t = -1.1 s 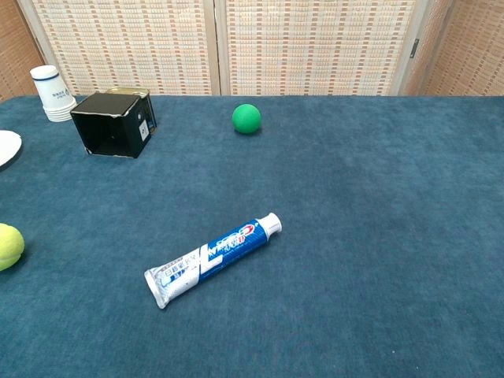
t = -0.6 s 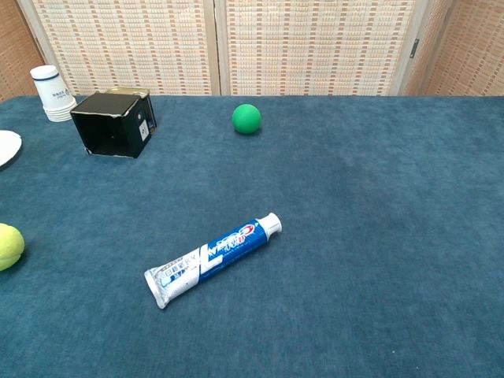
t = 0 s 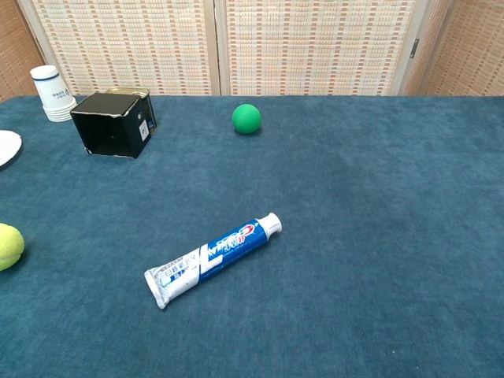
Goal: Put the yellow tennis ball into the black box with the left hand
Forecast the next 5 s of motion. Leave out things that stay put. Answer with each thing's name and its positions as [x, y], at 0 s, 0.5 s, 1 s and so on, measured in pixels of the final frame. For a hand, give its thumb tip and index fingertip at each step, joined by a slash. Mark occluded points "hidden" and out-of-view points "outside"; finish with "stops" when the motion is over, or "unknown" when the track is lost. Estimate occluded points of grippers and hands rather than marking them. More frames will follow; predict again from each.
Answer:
yellow tennis ball: [2, 247] [2, 247] [2, 247] [2, 247] [11, 235] [28, 214] [45, 191] [53, 180] [66, 166] [92, 145] [113, 131]
left robot hand: outside outside outside outside [15, 264]/[5, 257] [27, 247]/[13, 243] [47, 219]/[26, 221] [55, 205]/[31, 207] [60, 187]/[37, 188] [66, 187]/[50, 188] [76, 166]/[85, 161]

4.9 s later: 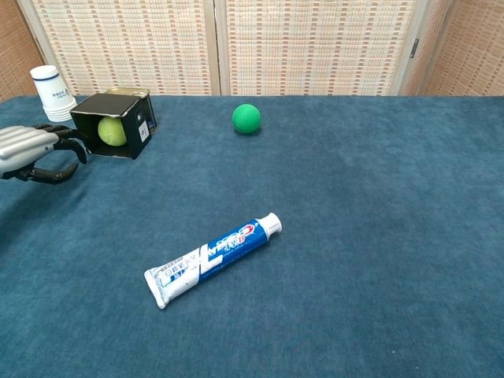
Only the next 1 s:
left robot hand: [76, 165]/[84, 161] [76, 169]/[86, 161] [12, 176]/[28, 162]

